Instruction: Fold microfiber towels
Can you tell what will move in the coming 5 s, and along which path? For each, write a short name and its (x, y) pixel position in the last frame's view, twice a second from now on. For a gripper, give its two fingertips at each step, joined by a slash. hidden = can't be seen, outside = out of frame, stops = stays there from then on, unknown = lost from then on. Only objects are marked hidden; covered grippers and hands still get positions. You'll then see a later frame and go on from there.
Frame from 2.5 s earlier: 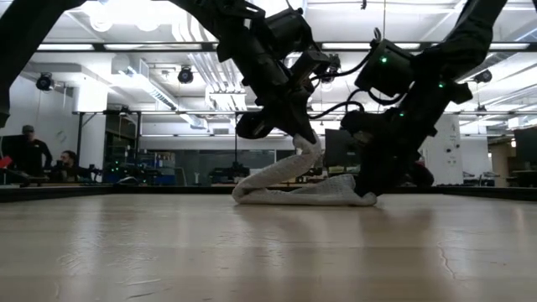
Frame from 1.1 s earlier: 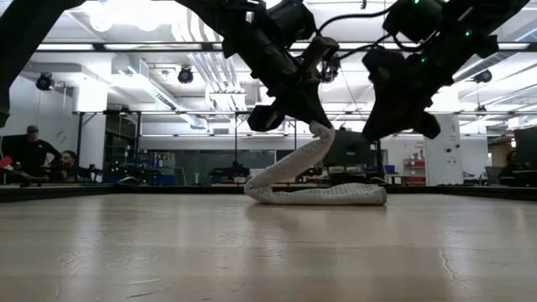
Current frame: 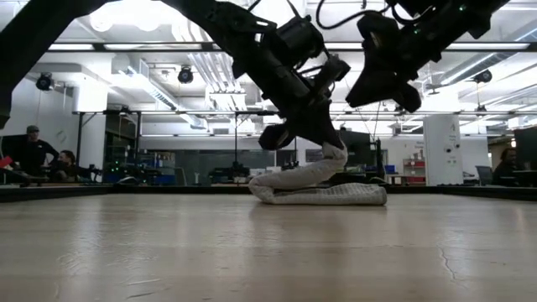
light gray microfiber towel: (316, 183) (320, 187) (324, 184) (326, 187) (328, 190) (328, 190) (328, 190) (328, 190) (329, 190) (326, 189) (322, 188)
robot's left gripper: (335, 148)/(335, 147) (344, 164)/(346, 163) (353, 155)/(358, 150) (343, 164)/(357, 152) (341, 166)/(358, 149) (292, 152)/(309, 141) (248, 164)/(267, 158) (257, 172)/(278, 164) (266, 183)/(287, 172) (248, 201)/(267, 193) (261, 197)/(263, 196)

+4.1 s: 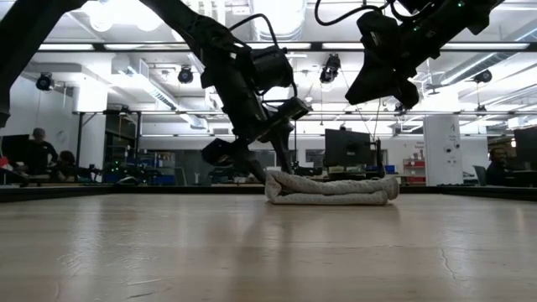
light gray microfiber towel: (329, 190) (325, 189) (321, 188) (309, 185) (303, 183) (309, 181) (302, 183) (293, 185) (293, 182) stops
robot's left gripper: (266, 183)/(286, 173) (249, 201)/(264, 195) (261, 196)/(263, 195) (262, 164)/(263, 163) (258, 161)/(259, 160) (273, 152)/(274, 151) (259, 159)/(261, 158) (247, 162)/(248, 162) (253, 156)/(254, 156) (260, 148)/(261, 147) (258, 148)/(260, 148)
robot's right gripper: (347, 99)/(350, 103) (347, 99)/(350, 103) (347, 99)/(350, 103) (348, 100)/(350, 104) (349, 101)/(351, 105) (349, 102)/(351, 106) (351, 155)/(354, 157) (344, 165)/(347, 167) (373, 189)/(374, 189) (366, 190)/(365, 190) (365, 201)/(365, 201)

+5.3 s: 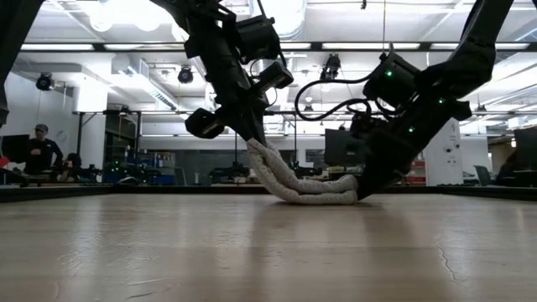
light gray microfiber towel: (294, 180) (296, 180) (297, 179) (298, 179) (302, 179) (306, 179) (305, 181) (297, 182) (273, 174) (254, 172) (252, 174)
robot's left gripper: (258, 148)/(260, 147) (259, 148)/(260, 147) (268, 144)/(269, 143) (265, 146)/(267, 145) (263, 151)/(265, 150) (274, 147)/(275, 146) (273, 147)/(274, 146) (263, 151)/(264, 150) (244, 132)/(245, 131) (240, 129)/(242, 128) (231, 133)/(232, 132)
robot's right gripper: (353, 202)/(353, 203) (349, 200)/(349, 201) (337, 190)/(338, 191) (348, 200)/(349, 201) (332, 167)/(333, 169) (333, 133)/(334, 135) (318, 161)/(319, 164) (287, 172)/(289, 176) (264, 165)/(265, 169) (237, 152)/(238, 156) (237, 174)/(238, 178)

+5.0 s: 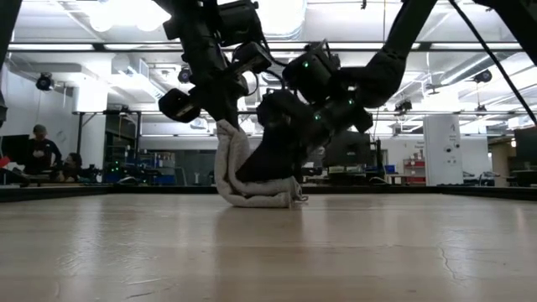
light gray microfiber towel: (252, 174) (251, 177) (253, 180) (254, 180) (256, 181) (267, 181) (280, 182) (284, 182) stops
robot's left gripper: (231, 133)/(232, 132) (230, 139)/(232, 138) (231, 148)/(233, 147) (233, 148)/(234, 147) (238, 149)/(240, 148) (256, 154)/(260, 151) (269, 151)/(274, 146) (267, 153)/(277, 145) (270, 152)/(284, 141) (269, 153)/(288, 137) (277, 142)/(295, 124)
robot's right gripper: (237, 174)/(238, 178) (252, 162)/(254, 166) (265, 149)/(267, 152) (288, 118)/(290, 121) (291, 68)/(292, 72) (290, 64)/(291, 69) (290, 63)/(291, 67) (290, 63)/(291, 68) (290, 63)/(291, 67) (290, 63)/(291, 67) (289, 57)/(289, 62)

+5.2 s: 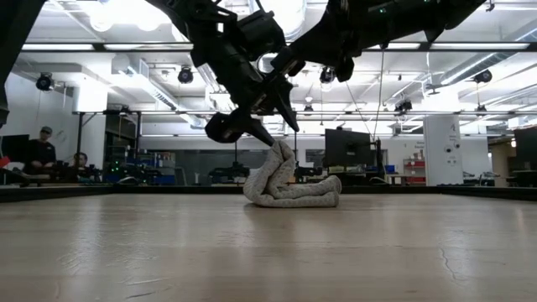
robot's left gripper: (278, 142)/(295, 125) (284, 140)/(300, 122) (260, 143)/(278, 129) (262, 144)/(281, 129) (272, 156)/(291, 142) (282, 148)/(283, 148) (280, 144)/(287, 139) (278, 139)/(294, 124) (280, 129)/(298, 112) (270, 113)/(287, 98) (238, 66)/(252, 53)
robot's right gripper: (288, 56)/(289, 61) (288, 55)/(289, 59) (288, 57)/(289, 61) (288, 55)/(289, 60) (288, 57)/(289, 62) (288, 57)/(289, 61) (291, 61)/(292, 66) (299, 43)/(300, 48) (315, 26)/(315, 31) (325, 74)/(326, 78) (310, 110)/(312, 115)

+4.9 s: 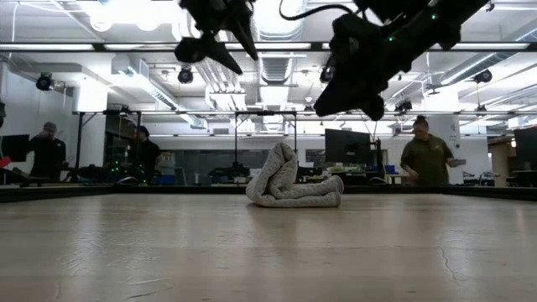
robot's left gripper: (241, 74)/(256, 61) (229, 64)/(243, 52) (225, 54)/(237, 42) (221, 45)/(231, 32) stops
robot's right gripper: (316, 108)/(318, 112) (286, 104)/(290, 114) (272, 94)/(284, 115) (266, 117)/(284, 138) (279, 118)/(299, 135) (277, 121)/(298, 138) (273, 119)/(294, 137) (265, 154)/(289, 169) (279, 157)/(284, 160) (281, 148)/(282, 148) (282, 132)/(283, 132)

